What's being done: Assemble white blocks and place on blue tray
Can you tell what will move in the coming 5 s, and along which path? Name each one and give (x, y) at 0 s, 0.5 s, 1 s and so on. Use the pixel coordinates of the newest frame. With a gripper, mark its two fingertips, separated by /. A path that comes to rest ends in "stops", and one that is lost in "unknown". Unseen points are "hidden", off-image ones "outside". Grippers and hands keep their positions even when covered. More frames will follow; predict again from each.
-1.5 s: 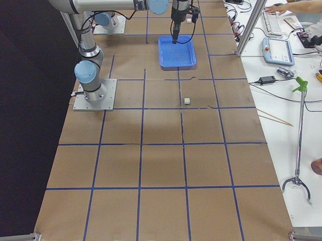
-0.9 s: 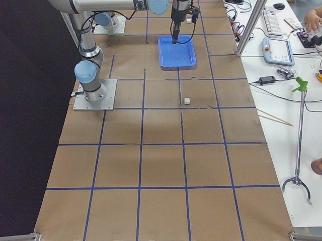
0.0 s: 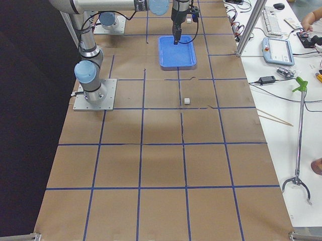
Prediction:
robot's left gripper: outside outside/(183, 4) (191, 11)/(190, 17) (194, 15)/(193, 22) (191, 18)/(191, 23) (190, 18)/(189, 23) (188, 19)/(188, 23) (189, 18)/(189, 20) (191, 14)/(188, 16) (192, 18)/(188, 19) (192, 25)/(187, 26)
robot's right gripper: (175, 34)/(175, 44) (173, 37)/(181, 46) (176, 48)/(190, 54) (179, 69)/(195, 72) (186, 81)/(202, 82) (192, 89)/(206, 88) (192, 96)/(206, 94) (187, 96)/(201, 96) (184, 98)/(197, 97) (181, 99)/(195, 98) (180, 100)/(192, 99)

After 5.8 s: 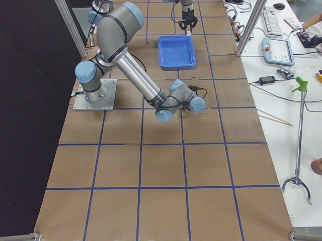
white block: (189, 33) (183, 39) (177, 44) (173, 48) hidden hidden hidden hidden hidden hidden hidden
robot's left gripper: (190, 33)/(186, 34) (188, 36)/(184, 37) (179, 44)/(175, 45) (174, 48)/(170, 49) (177, 48)/(168, 48) (180, 44)/(170, 45) (183, 29)/(173, 33) (178, 9)/(168, 14) outside/(163, 0) outside outside
robot's right gripper: (182, 101)/(188, 100) (184, 100)/(189, 100) (185, 91)/(190, 92) (187, 76)/(192, 77) (186, 70)/(192, 70) (185, 69)/(190, 70) (185, 67)/(190, 67) (183, 61)/(188, 61) (180, 52)/(185, 52) (179, 49)/(183, 49) (177, 50)/(181, 50)

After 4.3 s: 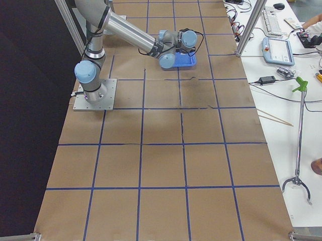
robot's right gripper: (179, 49)/(184, 49) (178, 49)/(182, 49) (176, 51)/(180, 51) (173, 53)/(177, 53) (172, 52)/(176, 52) stops

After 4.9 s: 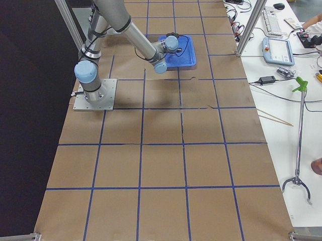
robot's right gripper: (170, 52)/(174, 52) (170, 52)/(174, 52) (170, 52)/(174, 52) (169, 51)/(173, 51) (169, 51)/(173, 51) (169, 51)/(174, 51) (169, 51)/(174, 51) (169, 51)/(175, 51) (168, 50)/(175, 51) (170, 47)/(181, 48) (172, 43)/(184, 46)

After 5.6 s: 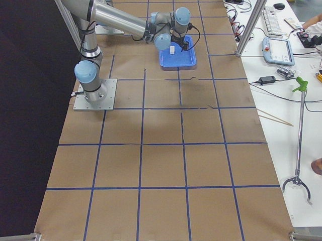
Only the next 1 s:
robot's right gripper: (171, 44)/(182, 51) (175, 39)/(181, 49) (177, 31)/(178, 41)

